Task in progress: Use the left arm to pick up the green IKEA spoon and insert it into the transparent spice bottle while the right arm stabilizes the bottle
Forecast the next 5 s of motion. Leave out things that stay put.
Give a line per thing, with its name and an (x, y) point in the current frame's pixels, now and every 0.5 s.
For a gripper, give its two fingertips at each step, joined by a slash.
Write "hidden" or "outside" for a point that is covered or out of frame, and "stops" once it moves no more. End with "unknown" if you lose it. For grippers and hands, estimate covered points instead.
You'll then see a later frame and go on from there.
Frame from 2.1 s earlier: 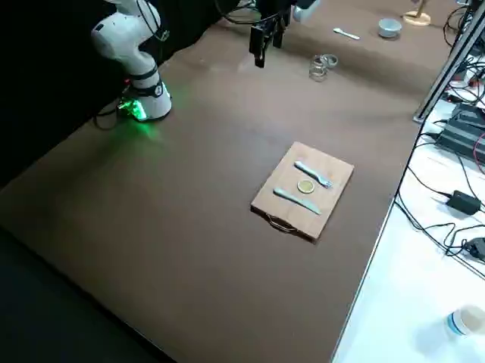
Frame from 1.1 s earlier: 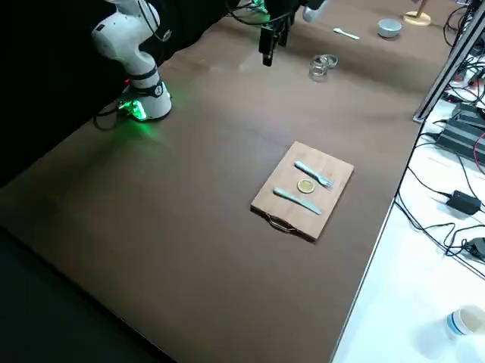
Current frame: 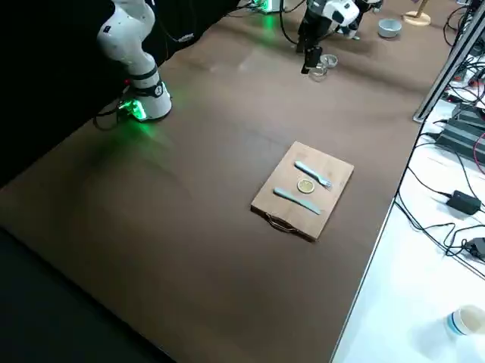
light green plastic spoon: (346, 33) (348, 32) (350, 31) (353, 29) (358, 22) (363, 16) (363, 15) (363, 15) (351, 19) (340, 23) (330, 28)
left gripper: (305, 73)/(300, 51) (312, 72)/(301, 54) (319, 72)/(301, 57) (325, 71)/(302, 59) (326, 69)/(302, 60) (327, 68)/(303, 61) (329, 69)/(305, 62) (330, 70)/(307, 63) (328, 70)/(309, 64) stops
right gripper: (352, 36)/(351, 25) (354, 35)/(353, 27) (355, 34)/(356, 28) (358, 32)/(359, 28) (362, 26)/(363, 23) (367, 21)/(368, 18) (366, 19)/(367, 16) (364, 17)/(366, 14) (352, 18)/(354, 14) (340, 18)/(341, 14) (331, 22)/(332, 18)

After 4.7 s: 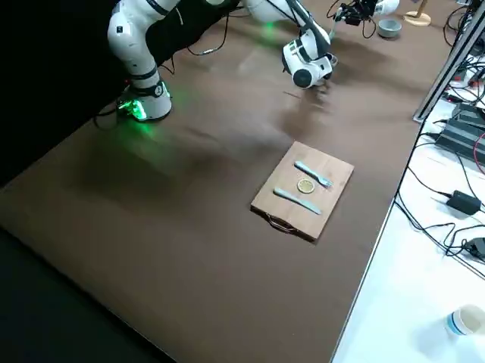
light green plastic spoon: (336, 24) (327, 29) (323, 37) (321, 43) hidden hidden hidden hidden hidden hidden hidden
left gripper: (326, 70)/(311, 66) (326, 70)/(311, 66) (326, 70)/(311, 66) (326, 70)/(311, 66) (328, 71)/(309, 65) (330, 71)/(308, 65) (331, 72)/(307, 65) (332, 75)/(308, 69) (335, 84)/(309, 78) (337, 93)/(315, 84) (339, 104)/(324, 89)
right gripper: (336, 18)/(337, 14) (328, 24)/(329, 20) (323, 31)/(324, 27) (323, 36)/(323, 31) (331, 38)/(326, 28) (339, 39)/(329, 25) (350, 30)/(340, 15) (361, 14)/(354, 0) outside outside outside

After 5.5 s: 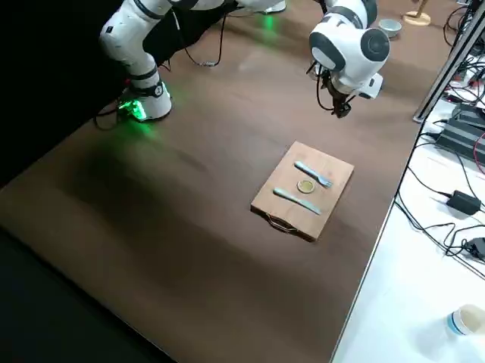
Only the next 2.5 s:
left gripper: (341, 116)/(333, 95) (336, 100)/(333, 79) (331, 84)/(333, 63) (309, 75)/(317, 55) (286, 67)/(302, 47) (265, 59)/(287, 40)

